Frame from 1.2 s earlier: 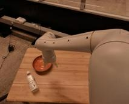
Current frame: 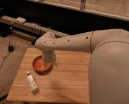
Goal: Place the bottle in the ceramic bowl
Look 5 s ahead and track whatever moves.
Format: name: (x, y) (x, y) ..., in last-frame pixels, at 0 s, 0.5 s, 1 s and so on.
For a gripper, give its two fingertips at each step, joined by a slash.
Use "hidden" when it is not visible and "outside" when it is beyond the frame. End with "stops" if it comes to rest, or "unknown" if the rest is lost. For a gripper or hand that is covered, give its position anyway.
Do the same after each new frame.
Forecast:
white plastic bottle: (32, 83) (32, 83) (32, 83) (32, 83) (32, 83) (32, 83) (32, 83) (32, 83) (31, 83) (30, 79) (30, 72)
robot's right gripper: (45, 69)/(58, 67) (45, 69)/(58, 67) (45, 69)/(58, 67) (42, 71)/(54, 69) (33, 79)/(46, 75) (27, 88)/(39, 81) (25, 91)/(37, 83) (25, 91)/(37, 83) (26, 89)/(35, 83) (29, 84)/(31, 83) (30, 75)/(31, 74)

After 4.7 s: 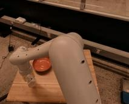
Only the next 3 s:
white plastic bottle: (29, 77) (31, 70) (34, 65) (36, 62) (39, 60) (42, 59) (43, 59)
robot's right gripper: (29, 81)/(30, 80) (30, 72)/(31, 72) (33, 67)/(34, 67) (35, 64)/(36, 64) (38, 61)/(40, 61) (38, 61)/(46, 60) (36, 61)/(49, 59)

